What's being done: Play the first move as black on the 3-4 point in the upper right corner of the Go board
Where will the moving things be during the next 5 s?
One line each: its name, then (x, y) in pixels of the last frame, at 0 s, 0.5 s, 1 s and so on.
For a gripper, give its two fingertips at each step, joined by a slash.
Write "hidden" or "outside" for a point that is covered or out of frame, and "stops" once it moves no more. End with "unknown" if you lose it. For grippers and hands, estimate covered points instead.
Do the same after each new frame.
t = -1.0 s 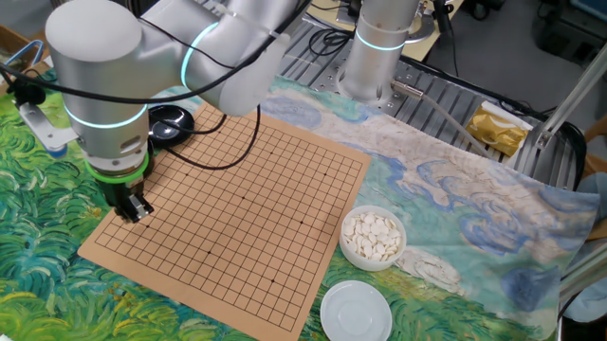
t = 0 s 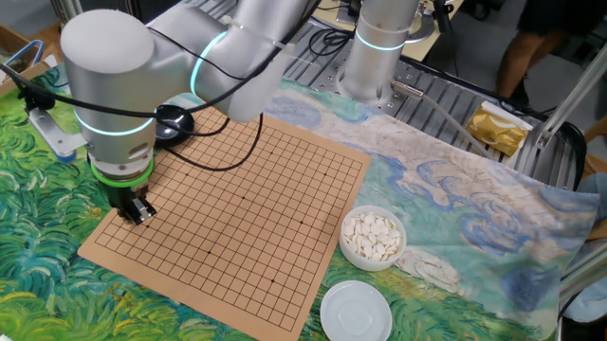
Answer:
gripper: (131, 222)/(130, 221) (131, 220)/(130, 219) (130, 221)/(129, 220) (133, 222)/(132, 221) (131, 220)/(130, 219) (131, 221)/(130, 220) (132, 221)/(131, 220) (132, 221)/(131, 220) (135, 227)/(130, 219) (141, 235)/(130, 212) (137, 228)/(129, 207)

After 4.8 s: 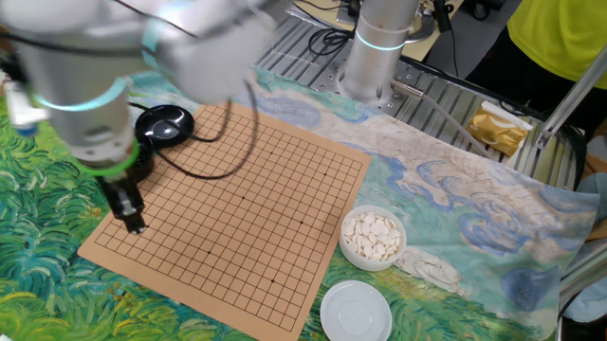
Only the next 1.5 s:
gripper: (138, 230)/(130, 209) (135, 215)/(132, 211) (150, 197)/(150, 197) (161, 180)/(161, 180)

